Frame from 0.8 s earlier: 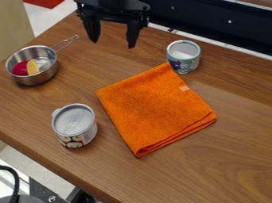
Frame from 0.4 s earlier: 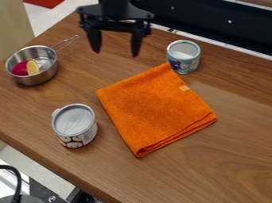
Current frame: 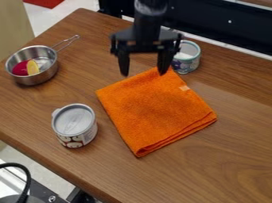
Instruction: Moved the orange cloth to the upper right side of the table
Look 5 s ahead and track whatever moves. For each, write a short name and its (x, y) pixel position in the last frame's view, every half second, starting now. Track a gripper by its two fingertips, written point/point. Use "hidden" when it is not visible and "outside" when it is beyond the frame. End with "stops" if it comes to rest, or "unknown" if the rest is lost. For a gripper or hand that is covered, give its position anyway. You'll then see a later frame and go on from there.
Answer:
orange cloth: (155, 108) (155, 109) (155, 109) (163, 113) (177, 121) (190, 129) (203, 130) (216, 121) (224, 112) (232, 105) (244, 99)
black gripper: (125, 76)/(162, 75) (139, 93)/(155, 90) (148, 105)/(155, 104) (161, 115)/(164, 115) (176, 124)/(180, 123) (192, 132)/(195, 131) (206, 133)/(210, 132) (220, 124)/(223, 122) (228, 115)/(231, 113) (237, 109)/(241, 108) (248, 104)/(252, 102)

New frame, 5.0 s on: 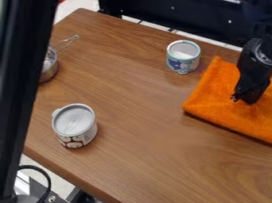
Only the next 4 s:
orange cloth: (244, 99) (245, 98) (246, 97) (240, 97) (239, 97) (239, 95) (239, 97) stops
black gripper: (248, 104)/(252, 102) (248, 101)/(254, 98) (247, 98)/(255, 93) (238, 94)/(256, 82) (242, 91)/(262, 77) (245, 75)/(267, 62) (248, 60)/(270, 47) (206, 63)/(235, 56) (164, 65)/(198, 66)

